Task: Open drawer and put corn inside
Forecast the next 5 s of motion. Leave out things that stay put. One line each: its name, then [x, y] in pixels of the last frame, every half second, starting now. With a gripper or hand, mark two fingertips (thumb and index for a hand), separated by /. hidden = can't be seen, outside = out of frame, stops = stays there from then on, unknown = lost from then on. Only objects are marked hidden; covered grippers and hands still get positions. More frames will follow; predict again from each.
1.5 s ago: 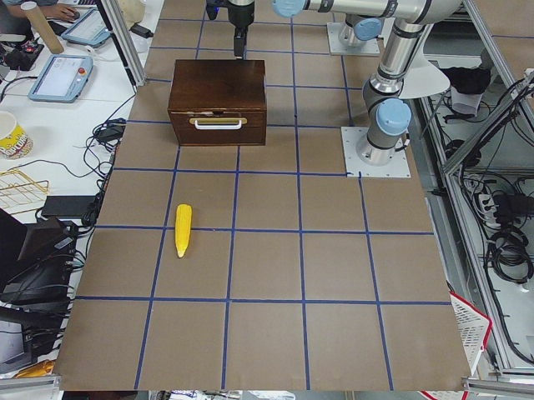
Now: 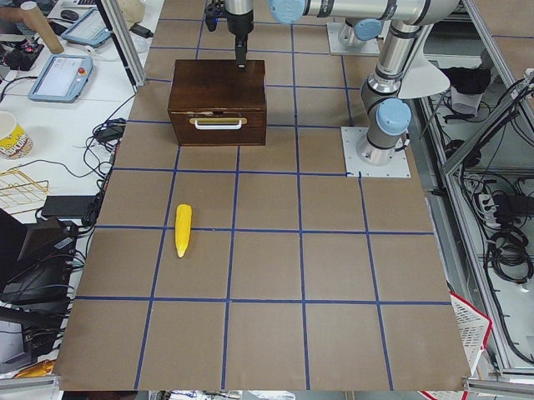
human hand: [23, 11]/[28, 16] [21, 9]/[26, 11] [19, 8]/[24, 5] stops
robot's left gripper: [242, 76]/[243, 58] [231, 111]/[229, 91] [217, 140]/[216, 120] [214, 150]/[215, 129] [213, 149]/[214, 127] [215, 148]/[216, 126] [217, 149]/[218, 127] [217, 151]/[218, 129] [217, 155]/[217, 133] [216, 158]/[216, 135] [217, 164]/[216, 142]

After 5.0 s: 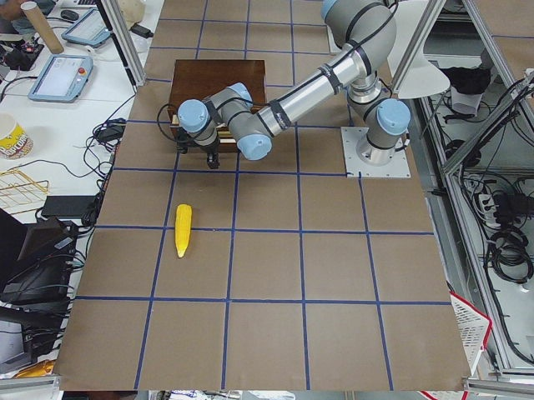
wooden drawer with white handle: [218, 127] [218, 133] stops
robot's left gripper: [217, 164]/[216, 141] [218, 171]/[217, 148] [219, 175]/[217, 152] [219, 176]/[216, 152] [215, 175]/[214, 151] [208, 192]/[216, 169] [194, 205]/[213, 187] [178, 215]/[203, 205] [170, 219]/[196, 216] [174, 226]/[200, 225] [175, 225]/[199, 225]

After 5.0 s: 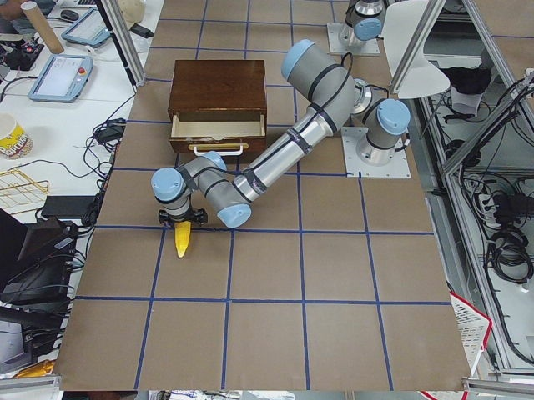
yellow corn cob: [183, 229] [182, 229] [182, 228] [183, 213] [187, 184] [190, 155] [199, 139] [209, 122] [214, 119] [217, 127] [220, 133]
human hand: [18, 7]/[23, 4] [18, 7]/[23, 4] [18, 7]/[23, 4] [18, 7]/[23, 4] [18, 7]/[23, 4] [18, 7]/[23, 4] [18, 7]/[23, 4] [18, 7]/[23, 4] [26, 10]/[31, 7] [39, 14]/[45, 12] [52, 17]/[58, 16]
robot's left gripper: [175, 225]/[199, 225] [178, 227]/[196, 227] [180, 229]/[191, 228] [178, 222]/[189, 221] [182, 193]/[189, 190] [183, 158]/[190, 153] [193, 135]/[196, 129] [207, 126]/[208, 120] [213, 126]/[214, 120] [214, 129]/[214, 123] [213, 134]/[214, 116]

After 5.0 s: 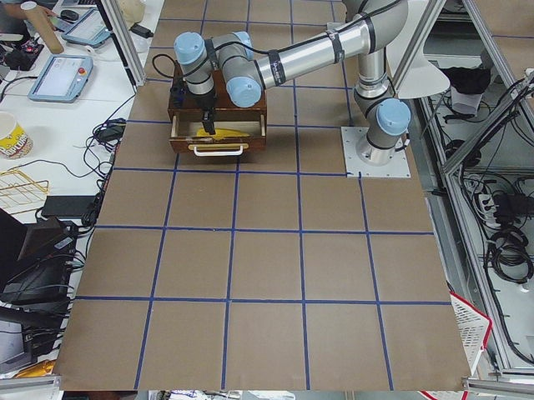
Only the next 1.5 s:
human hand: [52, 17]/[58, 17] [52, 15]/[59, 12] [60, 13]/[67, 13] [69, 10]/[76, 14]
robot's left gripper: [213, 134]/[214, 116] [212, 129]/[213, 110] [217, 101]/[219, 82] [236, 74]/[238, 57]

